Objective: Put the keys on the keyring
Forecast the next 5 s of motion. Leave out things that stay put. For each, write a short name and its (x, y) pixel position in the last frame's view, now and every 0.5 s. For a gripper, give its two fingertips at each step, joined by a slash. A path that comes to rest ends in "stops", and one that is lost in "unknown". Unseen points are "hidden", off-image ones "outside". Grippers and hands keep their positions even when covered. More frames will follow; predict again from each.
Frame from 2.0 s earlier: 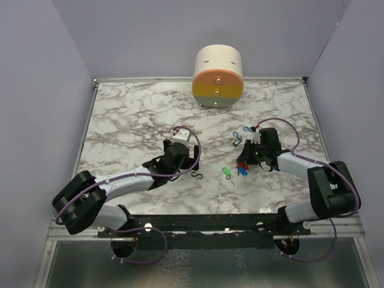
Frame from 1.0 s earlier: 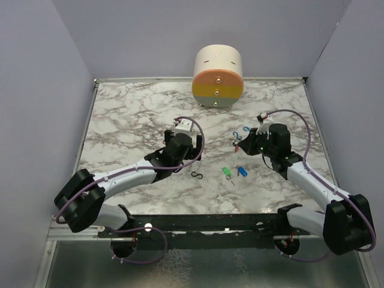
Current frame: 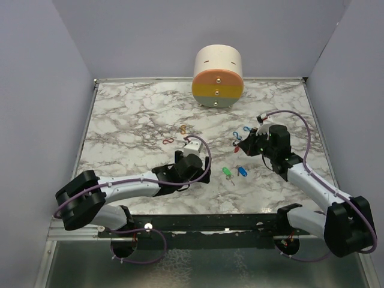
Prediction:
key with red tag: (238, 148) (237, 148) (238, 148) (239, 148) (238, 148) (239, 148) (239, 148) (239, 148) (238, 149) (227, 156) (219, 163)
robot's left gripper: (190, 166)/(210, 171) (195, 178)/(214, 183) (196, 177)/(216, 182) (193, 170)/(213, 175) (197, 170)/(216, 175) (197, 169)/(215, 174) (193, 172)/(208, 177) (198, 172)/(205, 174) (201, 173)/(201, 173) (207, 163)/(208, 163) (208, 155)/(208, 155)
robot's right gripper: (239, 144)/(239, 144) (240, 143)/(240, 143) (240, 143)/(241, 143) (240, 143)/(241, 143) (240, 143)/(241, 143) (240, 143)/(241, 143) (241, 143)/(242, 143) (241, 143)/(242, 143) (240, 143)/(241, 143) (230, 148)/(230, 148) (219, 158)/(220, 158)

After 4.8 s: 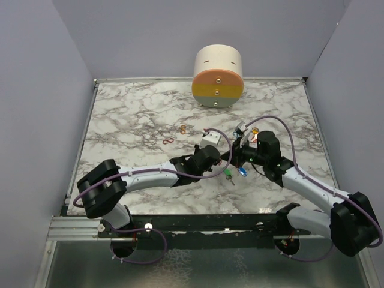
key with red tag: (220, 162) (218, 164) (218, 163) (218, 163) (218, 162) (220, 160) (224, 157) (228, 153) (234, 146) (244, 145) (254, 156)
robot's left gripper: (208, 157)/(208, 157) (211, 156)/(212, 156) (213, 157)/(213, 157) (214, 157)/(214, 157) (214, 157)/(215, 157) (215, 158)/(215, 158) (211, 156)/(220, 160) (193, 153)/(213, 159) (186, 156)/(206, 161) stops
robot's right gripper: (221, 156)/(221, 156) (217, 159)/(218, 159) (218, 158)/(218, 157) (218, 158)/(218, 157) (219, 156)/(219, 156) (220, 154)/(221, 153) (222, 152)/(223, 151) (227, 147)/(228, 147) (237, 138)/(237, 138) (246, 139)/(247, 140) (249, 145)/(255, 147)

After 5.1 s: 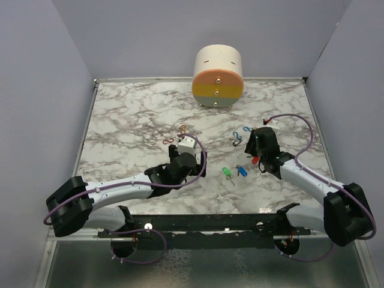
key with blue tag: (241, 171) (241, 171) (241, 171) (241, 171) (241, 171) (240, 172) (236, 169) (231, 163) stops
robot's left gripper: (185, 157)/(206, 162) (184, 156)/(205, 161) (179, 155)/(200, 158) (178, 155)/(199, 159) (178, 155)/(199, 159) (177, 155)/(197, 158) (175, 155)/(196, 158) (174, 155)/(194, 158) stops
robot's right gripper: (248, 144)/(257, 146) (239, 148)/(250, 149) (228, 165)/(238, 164) (234, 168)/(245, 168) (234, 170)/(246, 170) (235, 168)/(241, 168) (233, 164)/(237, 164) (227, 157)/(232, 157) (227, 156)/(235, 155) (227, 152)/(232, 151) (226, 154)/(230, 153)

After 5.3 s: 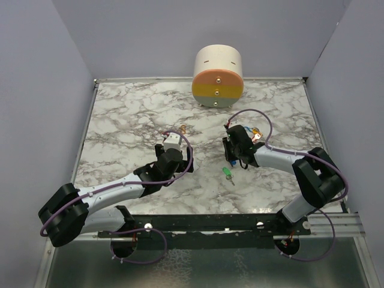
key with blue tag: (232, 161) (228, 156) (224, 148) stops
robot's left gripper: (172, 156)/(192, 158) (172, 155)/(192, 158) (172, 153)/(192, 155) (170, 144)/(190, 145) (161, 140)/(179, 138) (164, 138)/(182, 137) (167, 139)/(183, 138) (167, 142)/(183, 141) (166, 143)/(179, 142) (166, 141)/(175, 141) (168, 141)/(171, 141)
robot's right gripper: (226, 155)/(230, 154) (227, 154)/(228, 154) (226, 143)/(227, 142) stops

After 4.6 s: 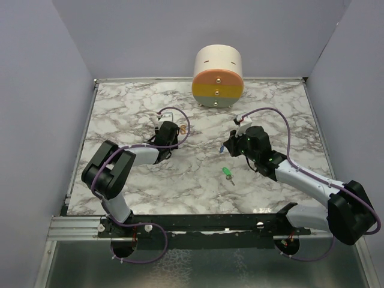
key with blue tag: (222, 148) (222, 148) (221, 150) (218, 153) (216, 156) (215, 156) (215, 155) (215, 155) (216, 155) (214, 156) (210, 159)
robot's left gripper: (166, 141)/(174, 141) (169, 141)/(170, 141) (170, 143)/(170, 143) (196, 146)/(196, 146) (207, 147)/(207, 147) (211, 150)/(211, 150) (212, 149)/(212, 149) (212, 149)/(212, 150) (213, 147)/(213, 148) (212, 147)/(212, 147) (209, 143)/(213, 145)
robot's right gripper: (224, 143)/(225, 142) (224, 143)/(225, 142) (223, 144)/(224, 143) (219, 148)/(220, 148) (217, 150)/(217, 150) stops

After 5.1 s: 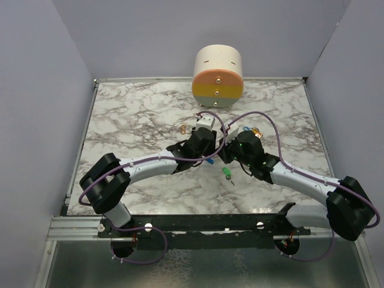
key with blue tag: (209, 160) (199, 157) (201, 156) (201, 156) (200, 157) (201, 156) hidden hidden hidden (214, 142) (214, 142)
red S-shaped clip: hidden hidden (203, 151) (203, 151) (203, 151) hidden hidden hidden hidden (210, 134) (210, 134)
robot's left gripper: (206, 142)/(215, 144) (196, 139)/(209, 141) (178, 141)/(196, 142) (171, 143)/(189, 144) (170, 143)/(187, 144) (169, 144)/(187, 144) (169, 143)/(187, 144) (169, 143)/(187, 144) (168, 144)/(186, 145) stops
robot's right gripper: (214, 151)/(215, 150) (214, 151)/(215, 150) (206, 154)/(210, 151) (203, 151)/(207, 149) (201, 153)/(205, 151) (202, 152)/(204, 151) (203, 141)/(204, 140) (209, 137)/(210, 136) (217, 133)/(218, 132) (214, 130)/(222, 127) (221, 153)/(229, 151)

